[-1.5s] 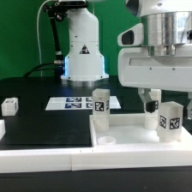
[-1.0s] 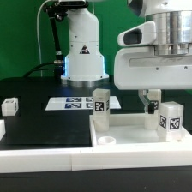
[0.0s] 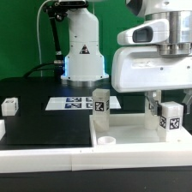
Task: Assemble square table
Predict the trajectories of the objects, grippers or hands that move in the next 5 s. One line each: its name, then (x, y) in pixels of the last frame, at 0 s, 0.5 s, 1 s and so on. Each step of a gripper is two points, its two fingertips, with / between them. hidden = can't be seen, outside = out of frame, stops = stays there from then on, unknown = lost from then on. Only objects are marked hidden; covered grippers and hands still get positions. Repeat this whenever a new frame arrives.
white table leg: (170, 122) (170, 122) (169, 122) (168, 122) (168, 122) (167, 122) stops
gripper: (160, 115)/(182, 113) (163, 115)/(179, 114) (162, 114)/(179, 115) (164, 112)/(175, 115) (159, 111)/(177, 117) (153, 111)/(187, 116) (151, 113)/(189, 113) (152, 115)/(188, 112) (160, 114)/(177, 113) (161, 114)/(177, 113) (159, 113)/(176, 114)

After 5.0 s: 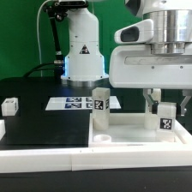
white square tabletop: (136, 131) (134, 131) (133, 131) stops
white table leg: (166, 122) (164, 122) (163, 122) stops
gripper: (159, 113)/(176, 114) (150, 113)/(177, 115) (137, 100)/(174, 101) (118, 88)/(154, 88) (95, 92)/(130, 91) (74, 93)/(109, 92) (44, 92)/(78, 92) (8, 92)/(42, 93) outside/(24, 94) outside/(6, 100) outside/(2, 99)

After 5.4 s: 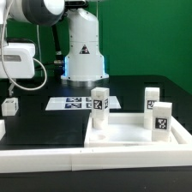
gripper: outside/(5, 96) outside/(8, 96) outside/(16, 95) outside/(24, 98) outside/(23, 103) outside/(24, 105) outside/(22, 105) outside/(20, 107) (1, 105)/(26, 103) (5, 107)/(25, 105) (10, 107)/(21, 106)

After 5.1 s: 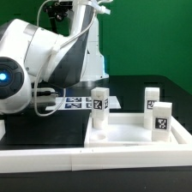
white table leg: hidden (23, 87) (21, 85) (27, 83) (25, 87) (38, 83) (29, 85) (59, 85) (66, 87) (81, 92) (88, 96)
gripper: (10, 107)/(21, 106) (15, 88)/(27, 87) (13, 88)/(25, 86) (19, 84)/(32, 83) (19, 87)/(32, 86) (30, 80)/(45, 80) (25, 82)/(39, 82) (56, 82)/(72, 81) (59, 83)/(75, 82) (73, 88)/(90, 88) (76, 88)/(93, 88)

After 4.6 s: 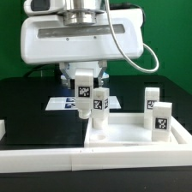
white table leg: (84, 93) (89, 97) (93, 100) (92, 102) (88, 103) (85, 103) (79, 104) (82, 105) (91, 109) (98, 114) (98, 118)
gripper: (76, 89)/(94, 88) (72, 87)/(90, 87) (84, 93)/(102, 92) (86, 97)/(103, 97) (86, 98)/(104, 98) (77, 98)/(94, 97) (71, 99)/(88, 98) (72, 100)/(89, 98) (84, 101)/(101, 99) (90, 110)/(106, 108) (89, 115)/(105, 114)

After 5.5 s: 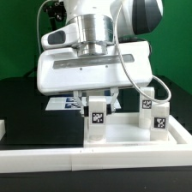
white square tabletop: (128, 131) (127, 131) (127, 131) (127, 131) (127, 131) (127, 131) (127, 131) (127, 131) (126, 130) (128, 131) (132, 132)
white table leg: (160, 121) (160, 121) (160, 121) (160, 121) (160, 121) (160, 121) (160, 121) (161, 120) (163, 119) (165, 119) (167, 120)
white table leg: (95, 109) (95, 109) (95, 109) (95, 109) (95, 109) (95, 109) (95, 109) (93, 109) (92, 110) (93, 110) (97, 110)
white table leg: (146, 108) (146, 108) (146, 108) (146, 108) (146, 108) (146, 108) (146, 107) (144, 107) (141, 106) (143, 106) (148, 107)
white table leg: (97, 119) (94, 120) (93, 120) (93, 120) (93, 120) (94, 120) (95, 120) (97, 120) (99, 120) (101, 120) (103, 120)
gripper: (89, 116)/(105, 115) (84, 117)/(110, 115) (78, 117)/(115, 114) (77, 103)/(114, 99) (77, 110)/(114, 103) (77, 109)/(114, 101) (78, 111)/(107, 105) (85, 110)/(102, 106) (90, 110)/(107, 107) (89, 110)/(103, 109) (91, 109)/(100, 111)

